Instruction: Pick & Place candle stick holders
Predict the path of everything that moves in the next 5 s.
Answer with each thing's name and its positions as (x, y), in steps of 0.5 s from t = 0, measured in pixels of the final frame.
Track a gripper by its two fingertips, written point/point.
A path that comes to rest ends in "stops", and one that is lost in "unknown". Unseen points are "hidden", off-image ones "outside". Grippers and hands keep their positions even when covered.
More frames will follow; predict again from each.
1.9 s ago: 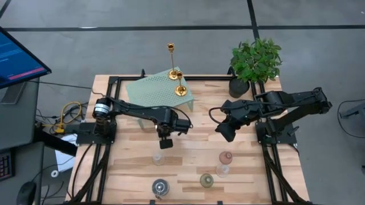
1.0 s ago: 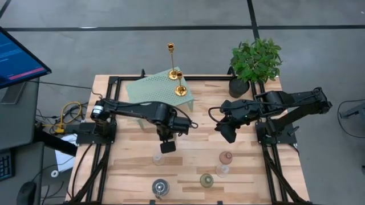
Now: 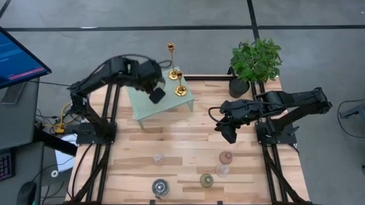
glass candle holder with handle: (158, 83) (153, 81) (147, 82) (146, 83) (145, 82) (144, 81) stops
left gripper: (159, 83)/(156, 80) (154, 80)/(152, 77) (148, 81)/(145, 77) (147, 82)/(144, 78) (146, 81)/(143, 78) (145, 80)/(142, 76) (144, 79)/(141, 75) (144, 79)/(141, 75) (145, 80)/(140, 74) (143, 82)/(136, 74) (133, 84)/(129, 76)

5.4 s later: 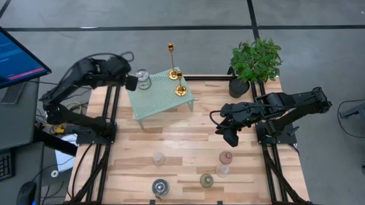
glass candle holder with handle: (143, 80) (143, 80) (143, 80) (144, 79) (153, 76) (157, 75) stops
left gripper: (125, 85)/(123, 77) (131, 86)/(130, 81) (136, 85)/(136, 83) (138, 83)/(138, 81) (147, 81)/(146, 78) (151, 80)/(150, 77) (152, 90)/(152, 88) (153, 117)/(153, 114) (153, 143)/(155, 141) (148, 167)/(150, 165) (149, 165)/(152, 159)

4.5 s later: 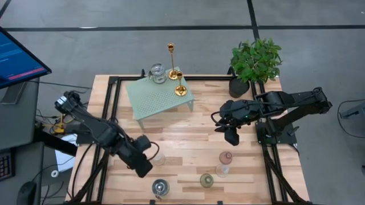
left gripper: (148, 167)/(150, 165) (149, 165)/(152, 159) (150, 162)/(153, 154) (151, 159)/(155, 149) (153, 160)/(159, 148) (154, 160)/(159, 149) (155, 161)/(160, 150) (155, 159)/(159, 151) (156, 157)/(158, 152) (161, 142)/(163, 139) (164, 119)/(164, 116)

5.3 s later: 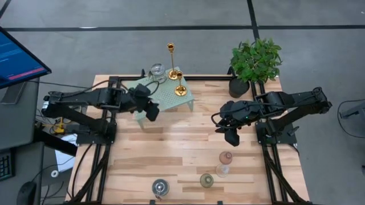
left gripper: (159, 106)/(159, 103) (143, 88)/(141, 85) (145, 83)/(143, 79) (144, 81)/(142, 77) (143, 80)/(141, 77) (143, 80)/(141, 77) (143, 81)/(141, 76) (144, 80)/(140, 71) (135, 82)/(133, 74) (134, 86)/(132, 81) (140, 90)/(139, 87)

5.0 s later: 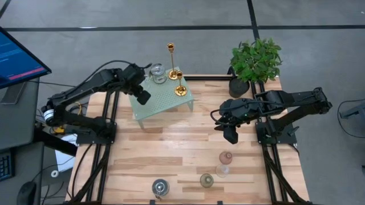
left gripper: (140, 90)/(139, 87) (140, 87)/(139, 84) (141, 84)/(139, 81) (141, 81)/(140, 79) (145, 75)/(144, 73) (143, 85)/(143, 83) (155, 112)/(155, 110) (150, 129)/(151, 126) (146, 145)/(147, 143) (146, 159)/(149, 155) (155, 168)/(161, 162)
right gripper: (214, 128)/(215, 130) (214, 129)/(215, 130) (214, 129)/(215, 131) (214, 129)/(216, 131) (231, 135)/(232, 136) (239, 141)/(240, 143) (231, 154)/(233, 157) (228, 151)/(229, 155) (225, 149)/(226, 152) (225, 146)/(225, 150) (227, 145)/(228, 149)

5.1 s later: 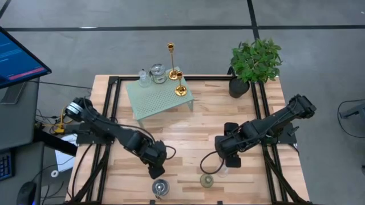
silver candle holder with handle: (160, 188) (160, 188) (160, 188) (160, 188) (160, 188) (165, 172) (170, 152) (176, 133) (170, 107) (165, 97) (164, 95)
left gripper: (156, 170)/(163, 163) (157, 179)/(164, 172) (157, 185)/(164, 178) (157, 185)/(163, 180) (158, 186)/(162, 182) (162, 170)/(165, 166) (167, 151)/(169, 147) (172, 131)/(173, 127) (168, 106)/(168, 102) (163, 95)/(162, 91) (163, 92)/(161, 88)
right gripper: (228, 145)/(228, 149) (234, 141)/(235, 144) (239, 138)/(239, 142) stops

